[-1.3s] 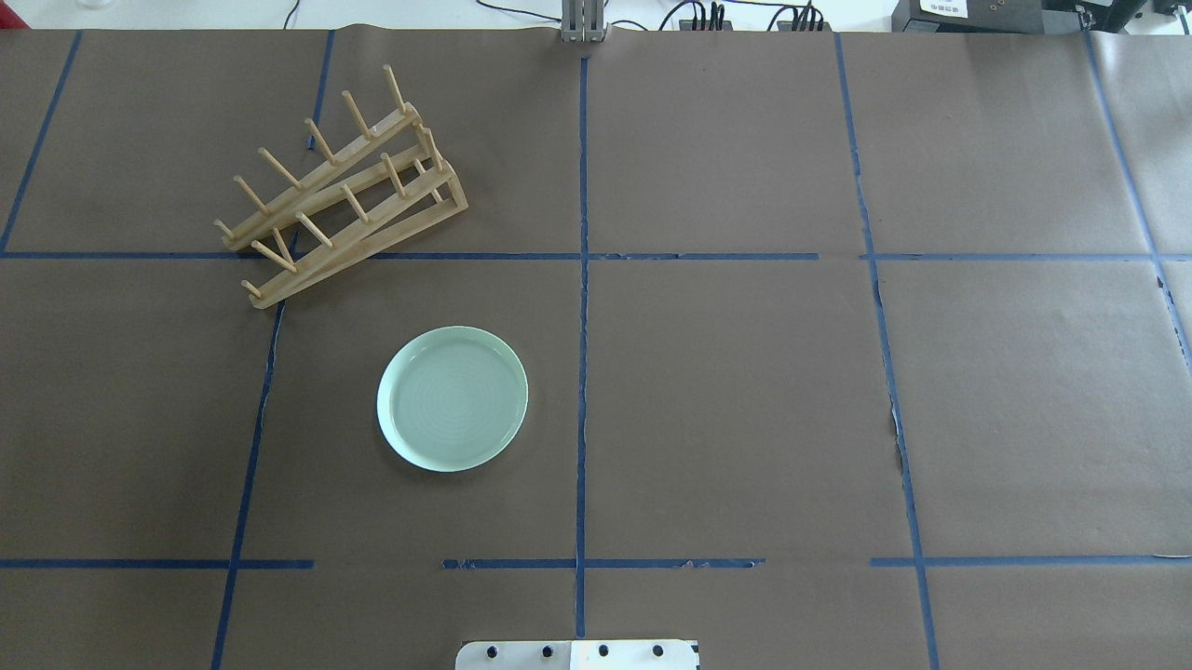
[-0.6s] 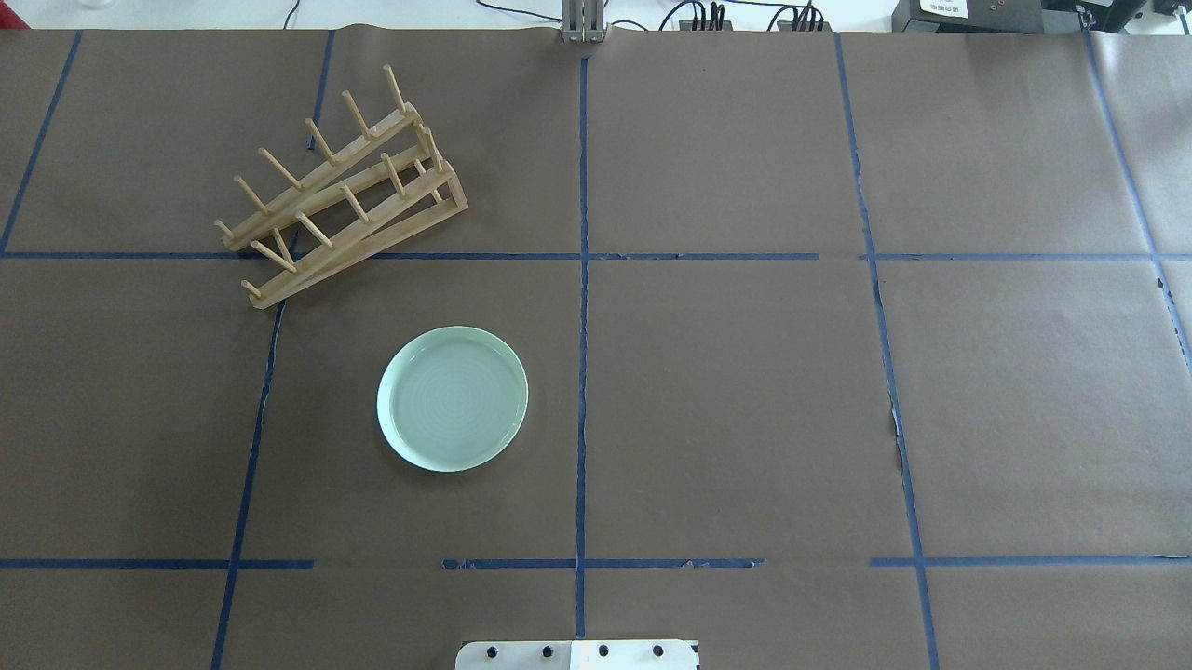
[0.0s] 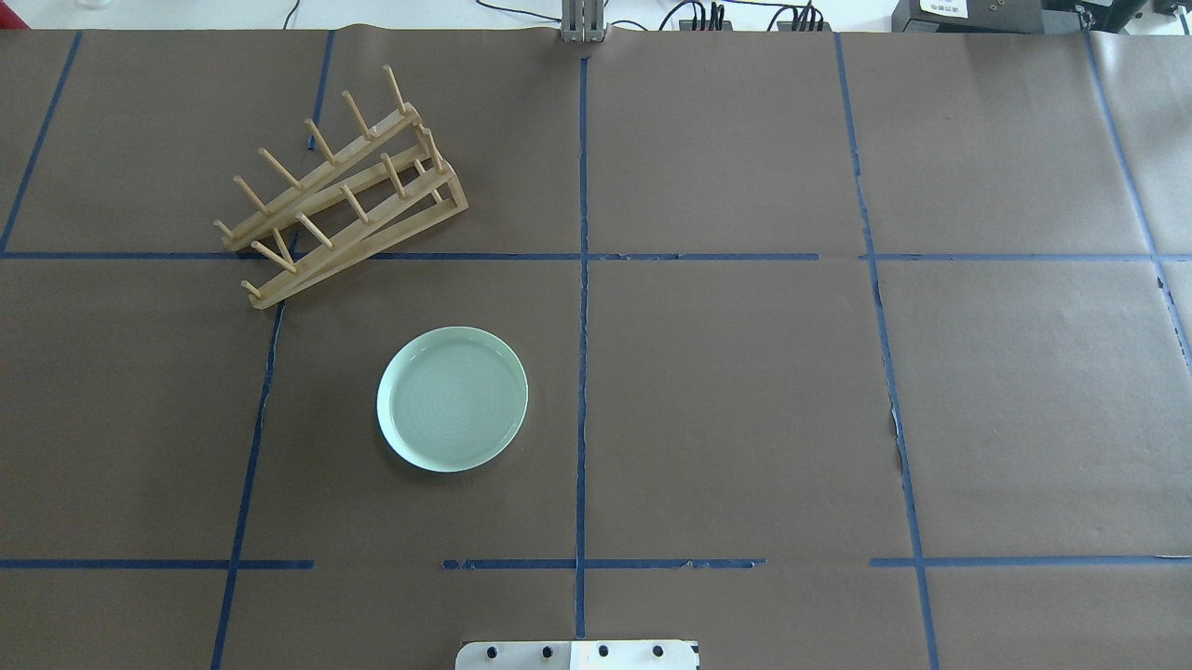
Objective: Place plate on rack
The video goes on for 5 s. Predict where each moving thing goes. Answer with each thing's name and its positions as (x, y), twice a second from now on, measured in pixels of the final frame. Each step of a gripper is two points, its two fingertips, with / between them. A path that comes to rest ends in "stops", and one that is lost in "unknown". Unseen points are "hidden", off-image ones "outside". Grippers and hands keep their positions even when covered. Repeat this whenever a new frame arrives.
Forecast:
pale green plate: (453, 398) (453, 398) (453, 398) (453, 398) (453, 398) (453, 398) (451, 399) (449, 400) (471, 380) (515, 282) (507, 184)
robot's left gripper: outside (176, 162)/(259, 156) (394, 236)/(472, 216) (484, 320)/(554, 302) (493, 375)/(555, 362) (493, 391)/(543, 381) (501, 392)/(528, 387) (520, 389)/(521, 389) (542, 370)/(543, 369) (592, 252)/(594, 251) (545, 63)/(547, 61)

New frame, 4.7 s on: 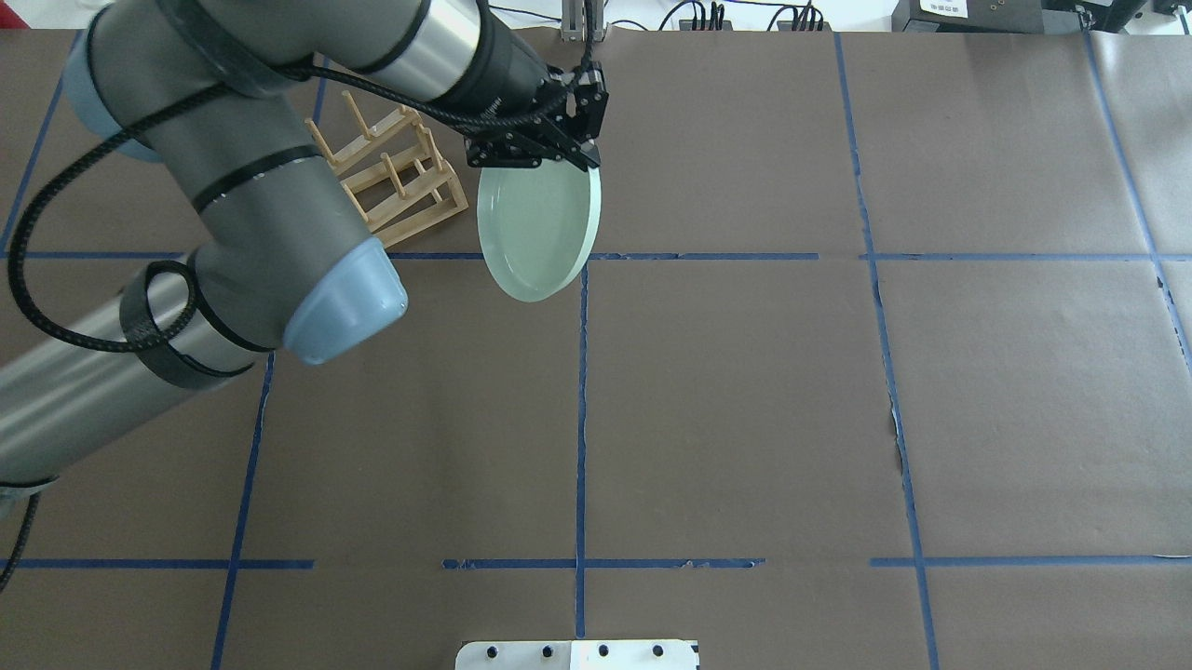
pale green plate: (538, 220) (479, 153) (421, 86) (371, 36) (369, 55) (370, 74) (388, 101) (394, 110) stops
robot's left gripper: (590, 160)/(592, 159) (489, 5)/(491, 3) outside outside outside (358, 20)/(359, 18) (363, 50)/(368, 35) (341, 91)/(375, 49) (225, 121)/(289, 103) (6, 101)/(89, 121) outside

